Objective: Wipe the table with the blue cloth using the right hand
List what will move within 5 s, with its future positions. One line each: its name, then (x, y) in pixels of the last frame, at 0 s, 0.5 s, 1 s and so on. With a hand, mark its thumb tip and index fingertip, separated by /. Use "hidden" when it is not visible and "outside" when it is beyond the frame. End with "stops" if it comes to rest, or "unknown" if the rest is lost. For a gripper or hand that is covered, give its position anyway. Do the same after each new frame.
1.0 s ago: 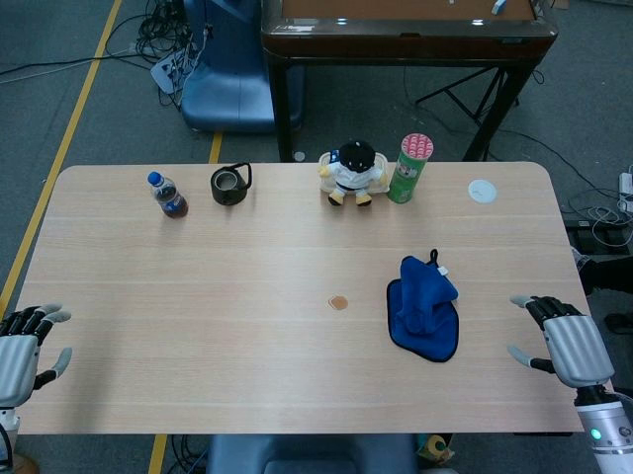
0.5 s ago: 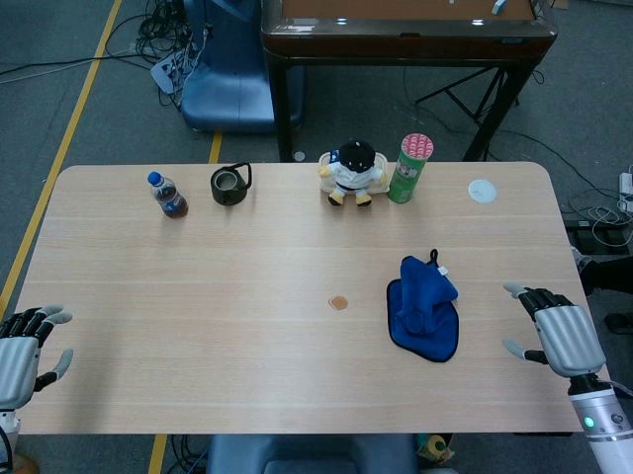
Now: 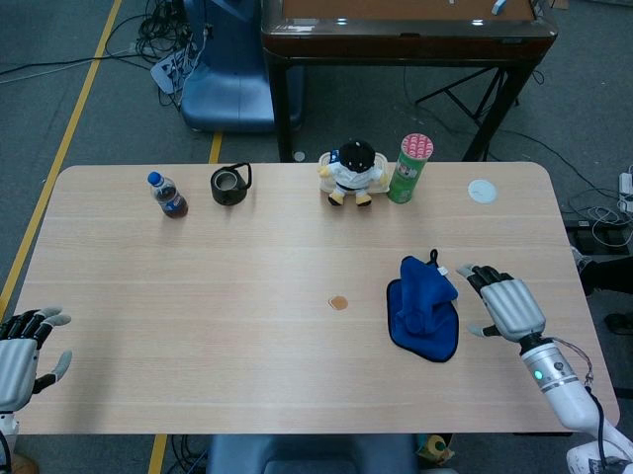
blue cloth: (423, 309) (423, 309) (421, 312) (418, 310) (367, 287) (346, 292) (340, 296) (339, 300) (351, 292) (350, 286) (340, 298)
left robot hand: (68, 353)/(69, 319) (68, 354)/(70, 320) (67, 354)/(69, 320) (64, 355)/(65, 321) (60, 356)/(61, 322) (56, 359)/(56, 324) stops
right robot hand: (469, 328)/(458, 270) (441, 324)/(425, 271) (431, 324)/(416, 282) (416, 293)/(411, 274) (379, 271)/(375, 249) (349, 281)/(343, 261) (333, 307)/(326, 289) (342, 318)/(333, 300) (370, 289)/(364, 271) (356, 276)/(351, 260) (334, 307)/(327, 292)

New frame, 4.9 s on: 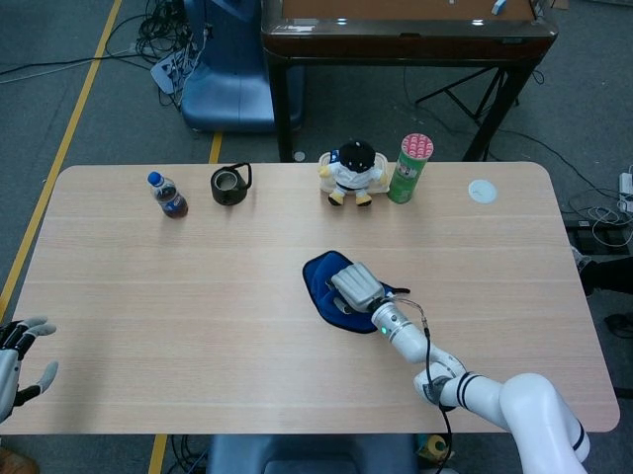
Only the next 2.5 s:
blue cloth: (343, 292) (327, 322) (343, 353) (401, 296) (435, 276) (430, 276)
left robot hand: (54, 363)/(55, 329) (58, 362)/(59, 328) (64, 360)/(65, 326) (70, 358)/(73, 323) stops
right robot hand: (335, 300)/(328, 284) (330, 337)/(322, 320) (356, 349)/(345, 330) (415, 287)/(409, 265) (448, 264)/(444, 236) (434, 283)/(425, 225)

